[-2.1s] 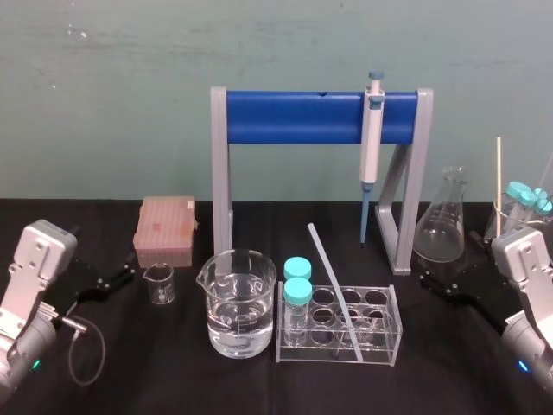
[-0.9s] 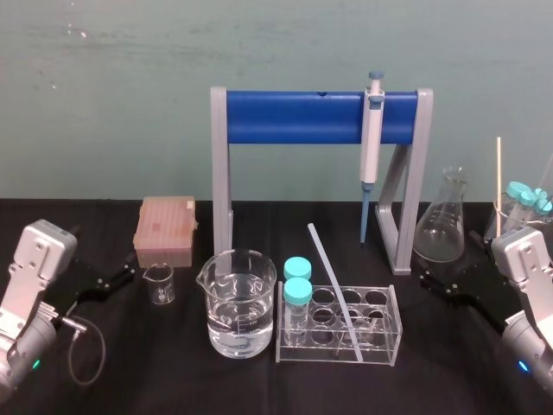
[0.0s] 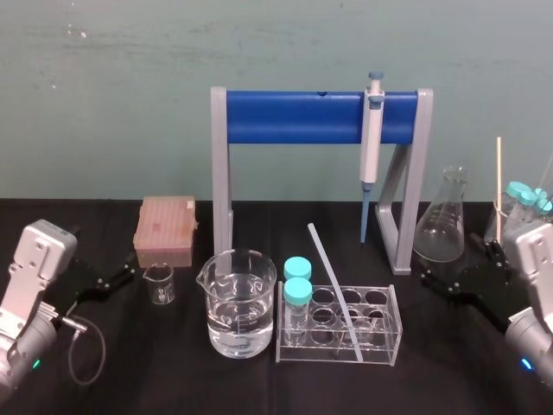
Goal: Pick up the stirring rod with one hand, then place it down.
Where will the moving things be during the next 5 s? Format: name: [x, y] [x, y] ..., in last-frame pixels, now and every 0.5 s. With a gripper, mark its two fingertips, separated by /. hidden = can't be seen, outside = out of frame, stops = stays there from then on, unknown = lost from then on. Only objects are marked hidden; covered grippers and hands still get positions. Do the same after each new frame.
white plastic stirring rod: [335, 292] [335, 292] [335, 292] [335, 292] [335, 292] [335, 292] [335, 292] [335, 292] [338, 283] [357, 251] [379, 206]
robot's right gripper: [420, 259]/[467, 238] [380, 259]/[419, 245] [339, 275]/[373, 247] [306, 264]/[338, 236] [289, 264]/[320, 237] [287, 262]/[318, 235] [292, 257]/[313, 239] [301, 251]/[308, 246] [312, 238]/[315, 236] [340, 205]/[343, 202] [372, 149]/[375, 147]

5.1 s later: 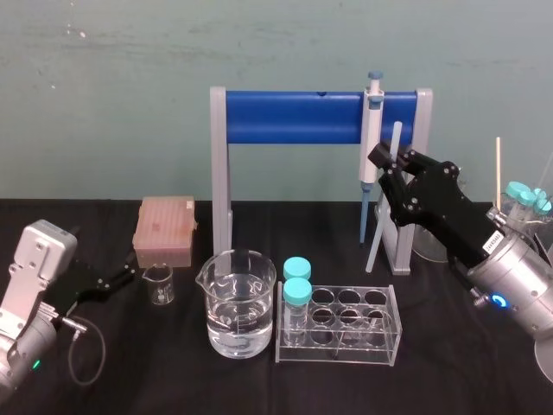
white plastic stirring rod: [384, 197] [387, 193] [387, 194] [385, 195] [385, 196] [384, 197] [382, 197] [366, 233] [350, 252] [341, 272] [341, 283]
robot's right gripper: [374, 145]/[378, 143] [377, 142]/[381, 139] [377, 143]/[380, 140] [375, 144]/[378, 142] [374, 146]/[378, 143] [373, 147]/[377, 144] [370, 148]/[374, 145] [348, 191]/[352, 188] [329, 205]/[333, 202] [321, 229]/[324, 227] [320, 242]/[323, 239]

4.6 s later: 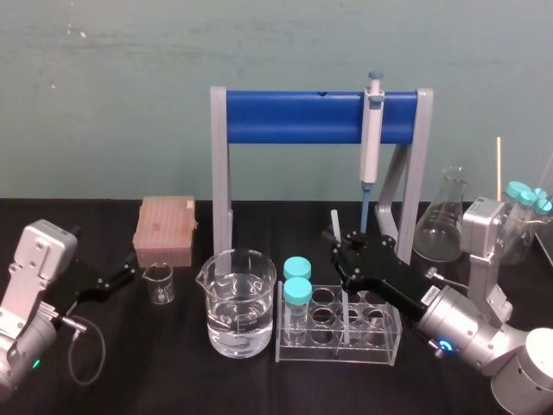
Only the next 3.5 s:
white plastic stirring rod: [341, 277] [341, 285] [342, 286] [335, 292] stops
robot's right gripper: [321, 234]/[324, 231] [320, 243]/[323, 240] [321, 243]/[324, 240] [311, 245]/[327, 233] [303, 252]/[335, 227] [353, 257]/[390, 234] [439, 242]/[487, 236] [440, 241]/[488, 236]

